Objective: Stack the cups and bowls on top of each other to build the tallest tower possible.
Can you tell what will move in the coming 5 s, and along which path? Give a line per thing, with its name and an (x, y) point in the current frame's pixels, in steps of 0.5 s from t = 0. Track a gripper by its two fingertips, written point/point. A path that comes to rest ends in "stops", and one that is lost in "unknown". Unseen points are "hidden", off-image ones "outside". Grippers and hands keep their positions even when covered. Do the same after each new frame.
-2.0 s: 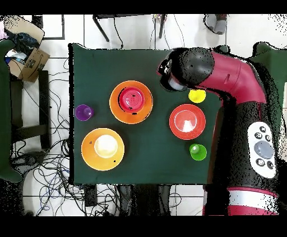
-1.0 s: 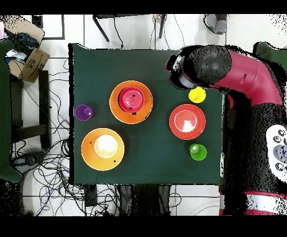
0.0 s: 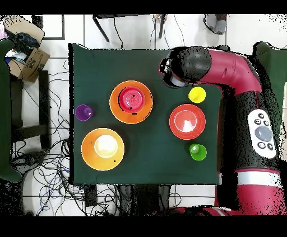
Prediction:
gripper: (170, 70)/(180, 74) (167, 67)/(177, 70) (164, 66)/(173, 69) (165, 65)/(174, 68) (166, 65)/(175, 67) (166, 64)/(175, 66) (171, 61)/(181, 63) (179, 61)/(189, 62) (178, 59)/(188, 61) stops

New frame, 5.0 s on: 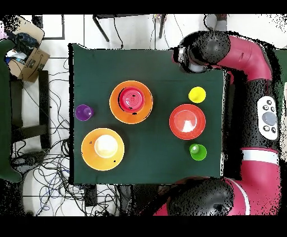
gripper: (179, 58)/(189, 59) (179, 58)/(189, 59) (179, 60)/(188, 62) (178, 63)/(188, 64) (181, 65)/(191, 66) (180, 66)/(190, 67) (181, 67)/(190, 68) (180, 69)/(190, 70) (181, 68)/(191, 69) stops

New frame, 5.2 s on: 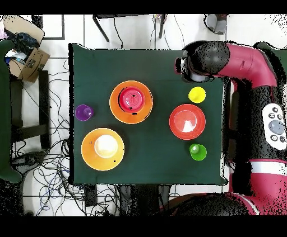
gripper: (183, 67)/(192, 68) (183, 68)/(193, 68) (182, 67)/(192, 68) (181, 62)/(191, 63) (180, 59)/(190, 60) (176, 59)/(186, 60) (172, 65)/(181, 66) (169, 71)/(179, 71) (172, 77)/(181, 77) (174, 79)/(184, 79) (174, 78)/(184, 78)

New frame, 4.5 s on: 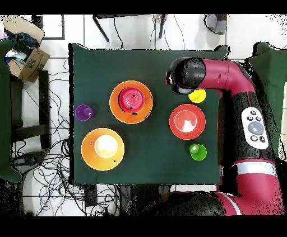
gripper: (174, 79)/(184, 79) (174, 78)/(184, 78) (179, 70)/(189, 71) (184, 65)/(194, 65) (185, 62)/(195, 63) (186, 60)/(196, 61) (185, 61)/(194, 62) (177, 69)/(187, 70) (173, 77)/(182, 78) (173, 81)/(182, 81) (173, 82)/(182, 82)

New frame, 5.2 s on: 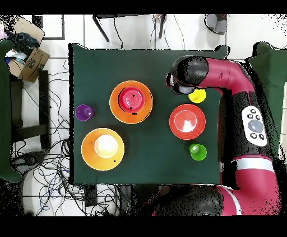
gripper: (173, 82)/(183, 83) (176, 79)/(185, 80) (179, 74)/(189, 75) (182, 73)/(192, 74) (186, 74)/(195, 75) (188, 80)/(197, 81) (185, 90)/(194, 91) (180, 94)/(188, 95) (177, 91)/(186, 93) (180, 92)/(183, 92) (189, 90)/(189, 90)

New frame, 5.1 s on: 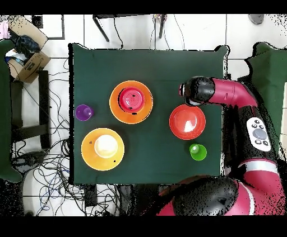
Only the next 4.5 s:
gripper: (190, 90)/(190, 90) (196, 84)/(196, 84) (200, 74)/(200, 74) (185, 60)/(185, 60) (145, 57)/(145, 57) (126, 63)/(126, 63) (128, 74)/(128, 74) (132, 84)/(132, 84) (131, 89)/(131, 89) (123, 91)/(123, 91)

